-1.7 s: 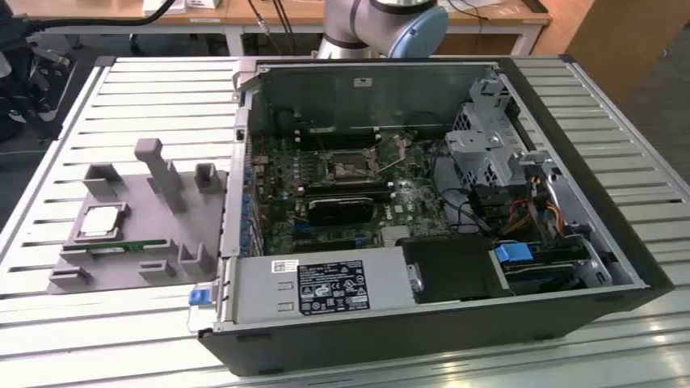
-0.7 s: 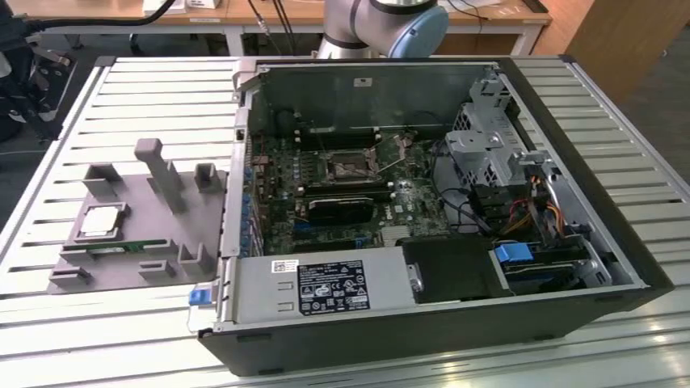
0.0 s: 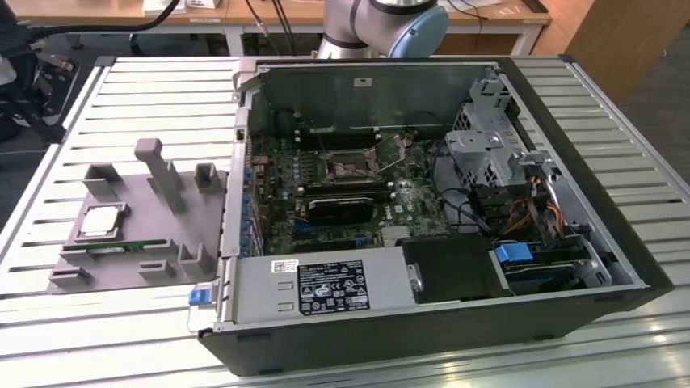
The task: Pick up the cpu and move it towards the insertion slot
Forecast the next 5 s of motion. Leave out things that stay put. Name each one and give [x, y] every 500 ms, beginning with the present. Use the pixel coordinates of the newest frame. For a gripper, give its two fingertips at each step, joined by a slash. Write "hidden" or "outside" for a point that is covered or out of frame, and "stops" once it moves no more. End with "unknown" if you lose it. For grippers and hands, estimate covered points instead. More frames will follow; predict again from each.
gripper: [63, 151]/[63, 151] [67, 155]/[66, 155] [70, 159]/[70, 159] [73, 162]/[73, 162] [77, 167]/[76, 167] [80, 171]/[80, 171] [84, 176]/[84, 176] [87, 181]/[87, 181] [89, 185]/[89, 185] [91, 189]/[91, 190] [92, 194]/[92, 194]

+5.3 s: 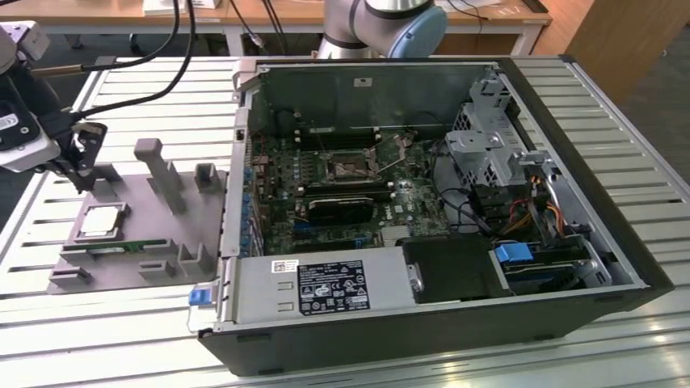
gripper: [93, 196]/[93, 196] [95, 199]/[95, 199] [96, 202]/[96, 202] [97, 205]/[97, 205] [98, 207]/[98, 207] [100, 210]/[100, 210] [101, 213]/[101, 213] [102, 217]/[101, 217] [101, 220]/[101, 220] stops

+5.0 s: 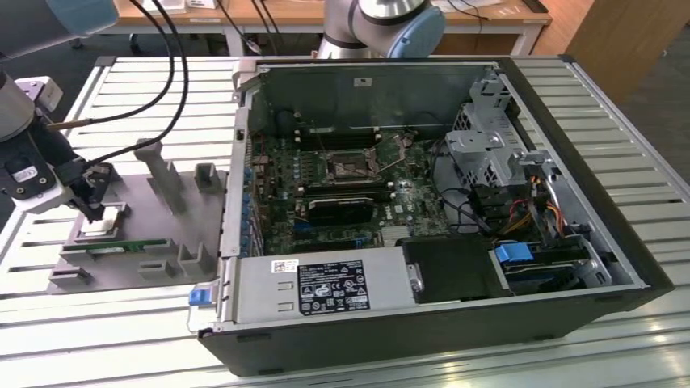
gripper: [102, 224]/[102, 224] [103, 226]/[102, 226] [103, 226]/[103, 226] [105, 226]/[100, 226] [112, 225]/[93, 227] [117, 223]/[87, 227] stops

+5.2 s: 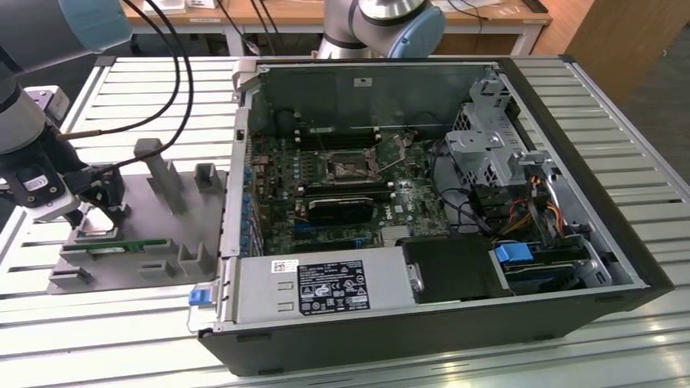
silver square CPU: [100, 220] [100, 220] [100, 220] [100, 220] [100, 220] [100, 220] [100, 220] [96, 215] [91, 210] [85, 204] [80, 198]
gripper: [119, 226]/[85, 230] [120, 227]/[85, 231] [121, 228]/[86, 232] [122, 230]/[88, 233] [122, 230]/[88, 233] [120, 230]/[90, 233] [120, 229]/[89, 233] [117, 225]/[85, 228] [112, 220]/[80, 223] [108, 215]/[75, 218] [103, 209]/[70, 212]

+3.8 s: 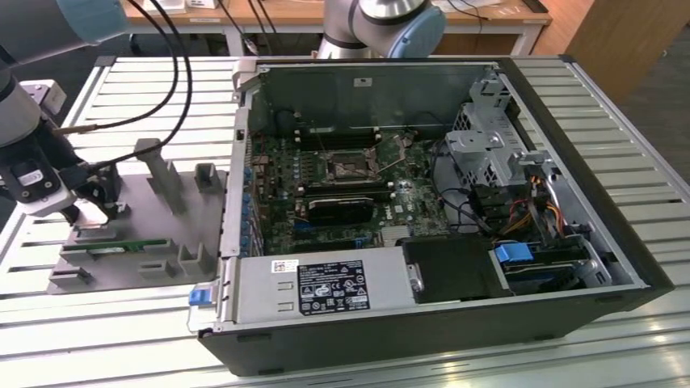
silver square CPU: [93, 212] [87, 206] [82, 200] [77, 195] [71, 189] [66, 183] [61, 177] [56, 171] [50, 165] [44, 159] [38, 152]
gripper: [114, 222]/[82, 226] [110, 217]/[77, 220] [105, 211]/[72, 215] [101, 206]/[66, 209] [96, 200]/[61, 203] [92, 195]/[56, 198] [87, 189]/[51, 192] [83, 183]/[46, 187] [79, 179]/[41, 182] [74, 172]/[35, 175] [68, 165]/[29, 168]

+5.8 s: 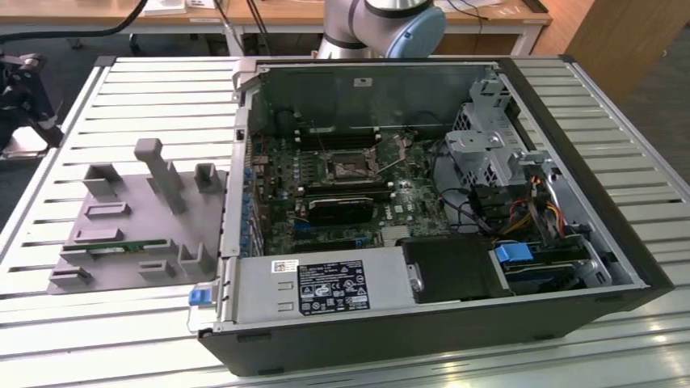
silver square CPU: [27, 140] [19, 131] [12, 122] [4, 109] [1, 100] [0, 92] [1, 91] [2, 91] [10, 91] [20, 91] [31, 91]
gripper: [59, 152]/[17, 156] [52, 144]/[10, 147] [46, 136]/[3, 140] [39, 126]/outside [31, 116]/outside [26, 109]/outside [27, 109]/outside [35, 109]/outside [44, 109]/outside [55, 108]/[9, 112] [68, 108]/[22, 112]

